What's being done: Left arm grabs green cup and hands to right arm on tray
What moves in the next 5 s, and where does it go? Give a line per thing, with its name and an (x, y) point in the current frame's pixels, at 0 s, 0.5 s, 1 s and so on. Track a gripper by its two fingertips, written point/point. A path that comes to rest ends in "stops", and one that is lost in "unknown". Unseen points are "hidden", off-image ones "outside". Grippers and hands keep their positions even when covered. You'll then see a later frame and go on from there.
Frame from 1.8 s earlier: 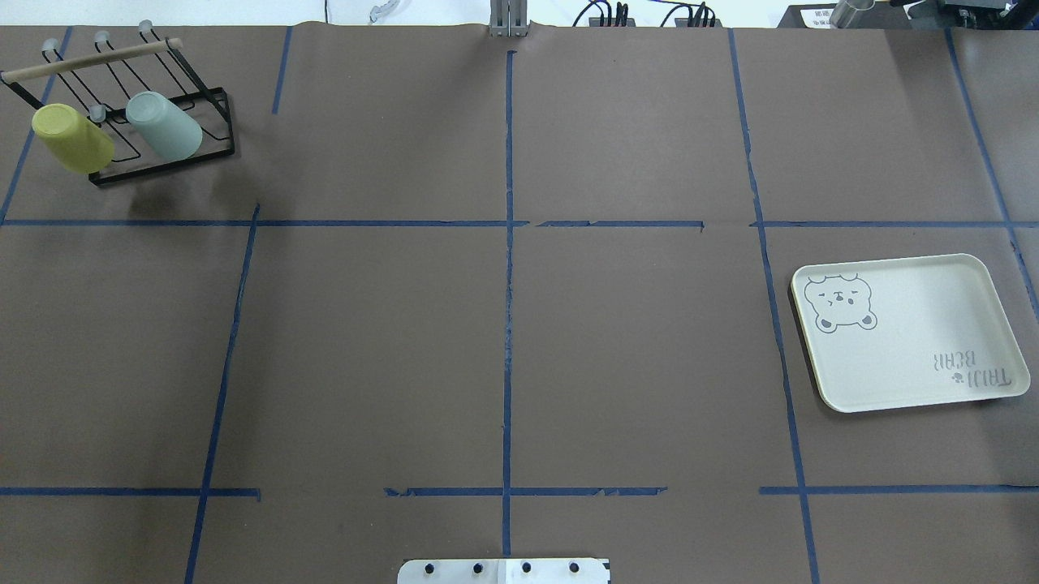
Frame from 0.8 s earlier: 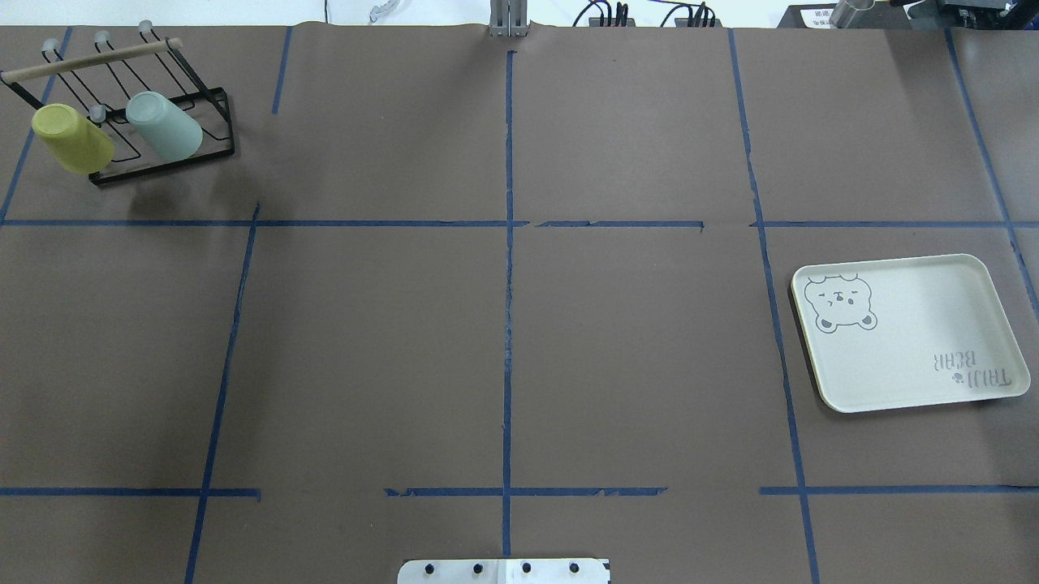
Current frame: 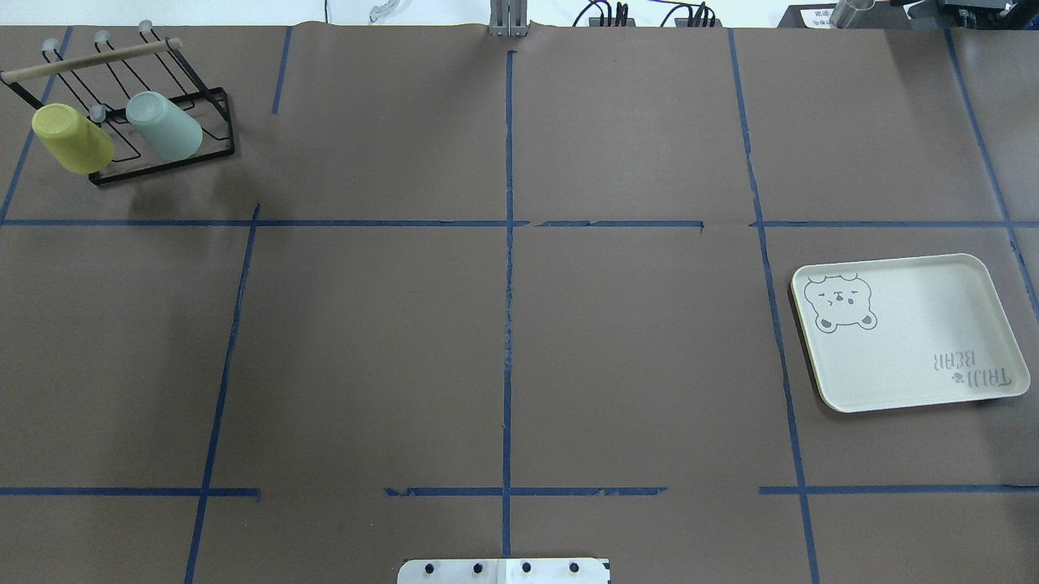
robot's left gripper: outside outside/(65, 102) (92, 98)/(161, 94) (99, 82)/(165, 79) (114, 90)/(178, 89) (124, 104)/(187, 103) (127, 113)/(189, 112) (131, 115)/(191, 114) (134, 114)/(194, 113) stops

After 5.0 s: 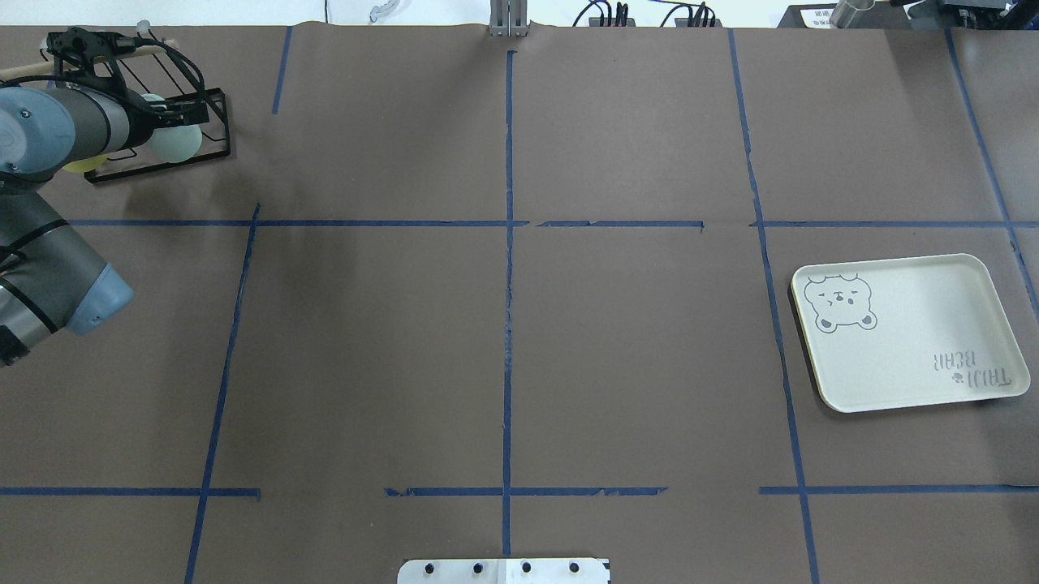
pale green cup: (166, 127) (165, 127) (164, 128) (164, 128) (166, 128) (156, 123) (147, 97) (139, 71) (230, 100) (341, 143) (421, 185)
robot's left gripper: (139, 110)/(199, 110) (136, 112)/(196, 112) (135, 114)/(195, 114) (136, 116)/(195, 115) (145, 114)/(188, 113) (131, 106)/(175, 105) (94, 57)/(142, 56) (114, 52)/(159, 44) (207, 93)/(240, 69) (337, 146)/(359, 109) (416, 190)/(432, 148)
robot's right gripper: outside outside outside outside outside outside outside outside outside (937, 206)/(977, 205) (801, 164)/(835, 175)

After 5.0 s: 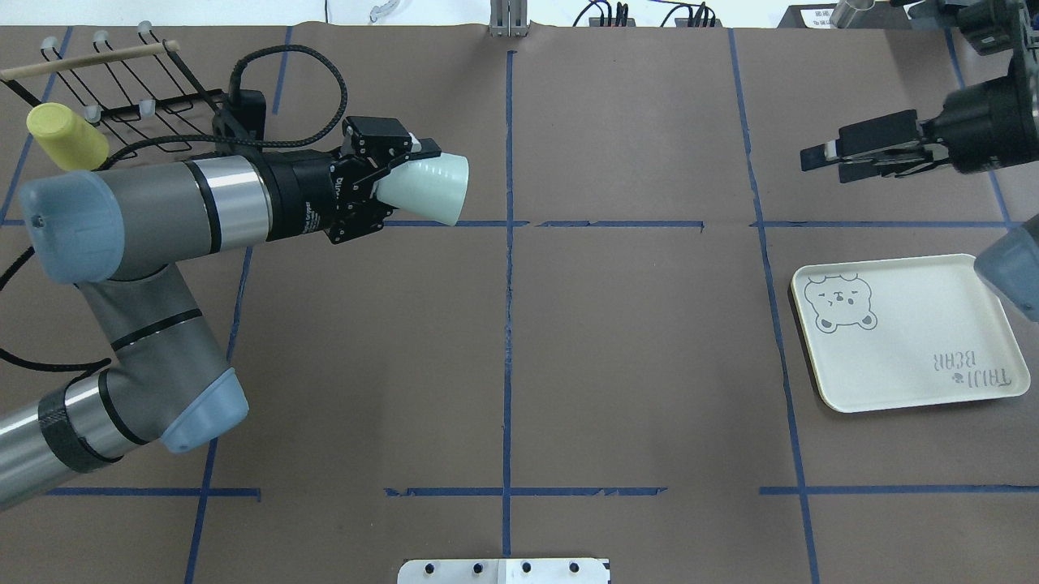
pale green cup: (424, 187) (450, 203) (460, 212) (469, 232) (477, 251) (486, 263) (493, 271) stops
robot's left gripper: (418, 191)/(434, 149) (448, 206)/(462, 164) (460, 213)/(473, 170) (471, 226)/(477, 182) (483, 253)/(488, 210) (497, 271)/(502, 229) stops
robot's right gripper: (797, 164)/(831, 175) (663, 189)/(688, 209) (585, 195)/(602, 233) (561, 211)/(570, 255) (557, 213)/(567, 256) (537, 214)/(548, 255) (521, 225)/(535, 267) (510, 223)/(523, 265) (504, 228)/(516, 264) (497, 242)/(505, 265) (495, 249)/(503, 269)

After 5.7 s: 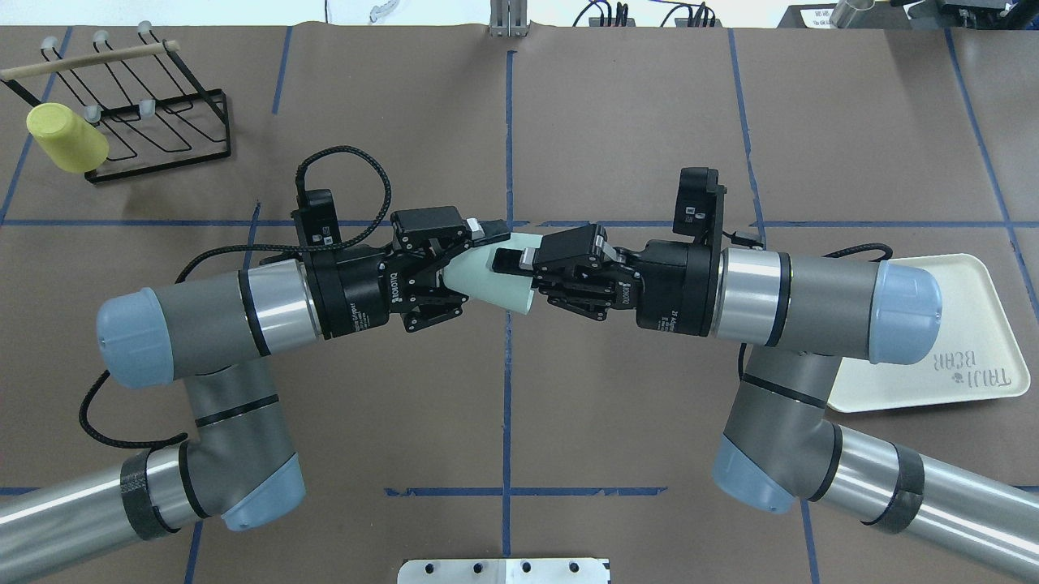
pale green cup: (494, 271) (494, 278) (490, 282) (490, 291) (511, 285) (558, 259) (628, 242) (710, 228) (855, 203) (961, 214) (1020, 244)
robot's left gripper: (500, 272)/(505, 230) (492, 279)/(498, 220) (489, 274)/(495, 215) (478, 253)/(483, 193) (461, 224)/(466, 163) (410, 191)/(434, 140) (310, 184)/(356, 150) (180, 217)/(251, 216) outside/(67, 235) outside outside
robot's right gripper: (494, 259)/(498, 270) (496, 266)/(497, 268) (493, 268)/(494, 270) (492, 281)/(493, 283) (501, 282)/(502, 283) (540, 251)/(541, 253) (602, 229)/(604, 231) (681, 227)/(684, 227) (820, 203)/(823, 202) (964, 217)/(966, 216) (1015, 253)/(1018, 252)

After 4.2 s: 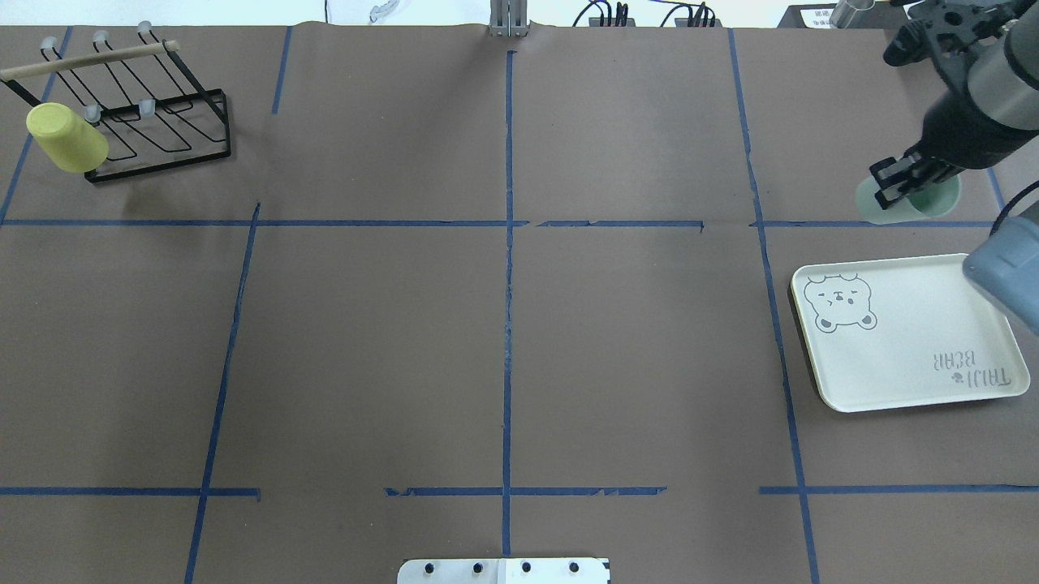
pale green cup: (907, 195) (990, 225) (1016, 253) (984, 276) (946, 298) (929, 310) (921, 312) stops
robot's right gripper: (877, 204)/(879, 203) (994, 230)/(997, 229) (1009, 263)/(1012, 262) (905, 289)/(908, 288) (892, 311)/(894, 311) (902, 323)/(904, 322) (887, 327)/(916, 318) (880, 310)/(940, 291) (1020, 272)/outside outside outside

